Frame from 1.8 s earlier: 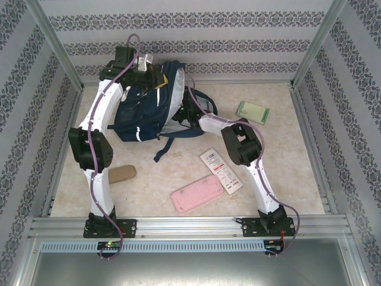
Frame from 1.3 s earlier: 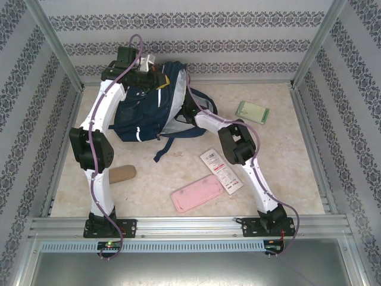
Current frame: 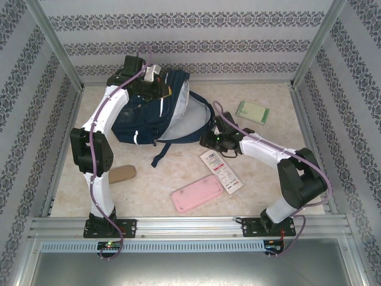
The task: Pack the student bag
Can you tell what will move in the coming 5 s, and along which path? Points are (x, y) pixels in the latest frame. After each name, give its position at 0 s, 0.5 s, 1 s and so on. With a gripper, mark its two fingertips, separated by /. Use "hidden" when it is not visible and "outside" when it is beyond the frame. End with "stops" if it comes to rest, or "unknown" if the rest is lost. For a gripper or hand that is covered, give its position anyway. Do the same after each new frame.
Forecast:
white printed flat package: (221, 172) (221, 172) (232, 157) (234, 155) (234, 155) (235, 155) (235, 154) (229, 153) (224, 153) stops
robot's left gripper: (170, 93)/(170, 93) (170, 93)/(170, 93) (172, 96)/(172, 96) (174, 98)/(174, 98) (175, 99)/(175, 99) (175, 100)/(175, 100) (175, 100)/(175, 100) (175, 100)/(176, 100) (176, 100)/(176, 100) (176, 105)/(181, 103) (213, 136)/(215, 136)
robot's right gripper: (202, 142)/(209, 145) (207, 160)/(213, 161) (220, 142)/(227, 144) (224, 147)/(238, 150) (223, 158)/(236, 157) (222, 158)/(231, 157) (229, 157)/(229, 157) (224, 141)/(224, 141) (208, 115)/(209, 115) (223, 139)/(228, 142) (233, 152)/(239, 157)

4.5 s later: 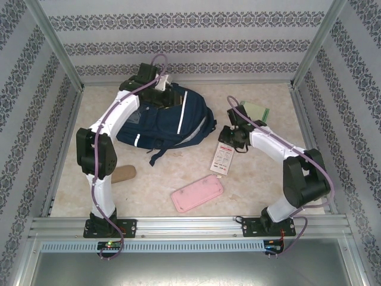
white printed flat package: (224, 153) (224, 153) (224, 153) (222, 150) (222, 146) (227, 144) (227, 144) (223, 139) (208, 123) (198, 112) hidden
robot's left gripper: (176, 104)/(181, 103) (212, 135)/(215, 135) (209, 157)/(210, 157) (210, 156)/(211, 156) (209, 153)/(211, 153) (197, 112)/(205, 115) (187, 117)/(195, 120) (190, 115)/(190, 115) (180, 92)/(180, 92) (171, 88)/(172, 88) (173, 86)/(173, 86)
robot's right gripper: (222, 139)/(228, 141) (233, 152)/(239, 157) (229, 150)/(235, 156) (224, 148)/(227, 152) (224, 144)/(224, 145) (229, 142)/(229, 143) (229, 143)/(229, 143) (227, 139)/(227, 139) (213, 119)/(213, 120) (189, 107)/(190, 107) (164, 102)/(165, 102)

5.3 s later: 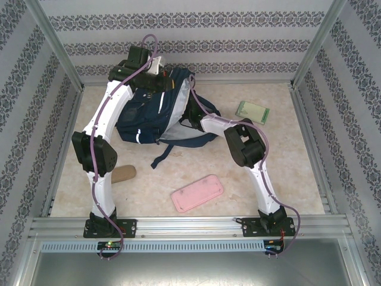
pink pencil case: (197, 193) (197, 193) (197, 193) (197, 193) (197, 193) (203, 185) (219, 164) (219, 164) (222, 164) (231, 163) (232, 163)
robot's right gripper: (163, 105)/(167, 110) (167, 110)/(168, 110) (167, 111)/(172, 115) (190, 122)/(196, 125) (201, 177)/(206, 178) (208, 177)/(212, 178) (224, 150)/(230, 151) (202, 153)/(210, 153) (198, 164)/(205, 164) (215, 170)/(224, 171) (223, 168)/(244, 171)

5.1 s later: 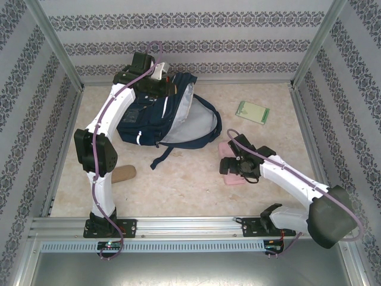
pink pencil case: (232, 163) (231, 162) (229, 161) (224, 159) (225, 154) (212, 134) (199, 118) (185, 118) (181, 118) stops
robot's right gripper: (225, 169)/(247, 172) (224, 173)/(245, 173) (221, 175)/(242, 175) (216, 173)/(236, 173) (217, 167)/(234, 171) (214, 153)/(231, 156) (189, 128)/(205, 133) (176, 122)/(193, 128) (184, 123)/(192, 127) (175, 123)/(183, 127) (188, 118)/(199, 122)

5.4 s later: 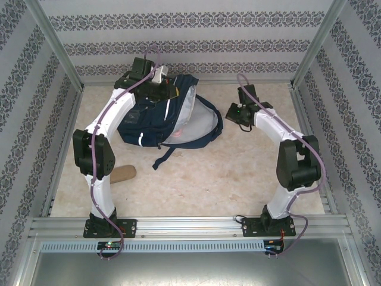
green notepad: hidden (252, 113) (252, 119) (239, 145) (228, 161) (220, 165) (218, 166) (218, 166) (218, 164) stops
robot's left gripper: (177, 94)/(177, 94) (183, 102)/(183, 102) (182, 102)/(182, 102) (182, 103)/(183, 103) (182, 104)/(184, 104) (189, 120)/(193, 119) (213, 147)/(215, 147) (215, 145)/(217, 146) (212, 148)/(214, 148) (207, 154)/(208, 154) (201, 158)/(204, 158)
robot's right gripper: (231, 117)/(232, 117) (253, 111)/(253, 111) (253, 116)/(253, 116) (240, 146)/(240, 147) (216, 165)/(219, 166) (226, 163)/(229, 164) (228, 177)/(231, 178) (227, 182)/(232, 186) (223, 177)/(229, 181) (225, 167)/(230, 171) (229, 156)/(234, 160)

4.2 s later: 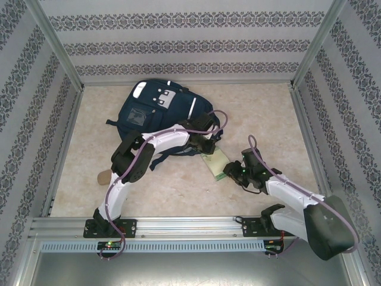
green notepad: (217, 163) (218, 162) (217, 163) (214, 162) (213, 160) (215, 161) (217, 158) (219, 152) (225, 154) (232, 152) (232, 152)
robot's left gripper: (210, 152)/(211, 152) (206, 157)/(207, 157) (198, 154)/(203, 154) (200, 154)/(205, 155) (200, 153)/(203, 154) (202, 155)/(205, 156) (201, 154)/(204, 155) (205, 155)/(207, 155) (203, 157)/(207, 158) (204, 123)/(210, 124) (190, 119)/(200, 122)
robot's right gripper: (225, 171)/(229, 175) (227, 163)/(232, 167) (228, 159)/(233, 163) (222, 164)/(229, 168) (222, 162)/(230, 167) (226, 168)/(233, 173) (223, 163)/(228, 168) (219, 149)/(222, 154) (228, 156)/(230, 158) (236, 153)/(237, 155) (236, 152)/(238, 154)

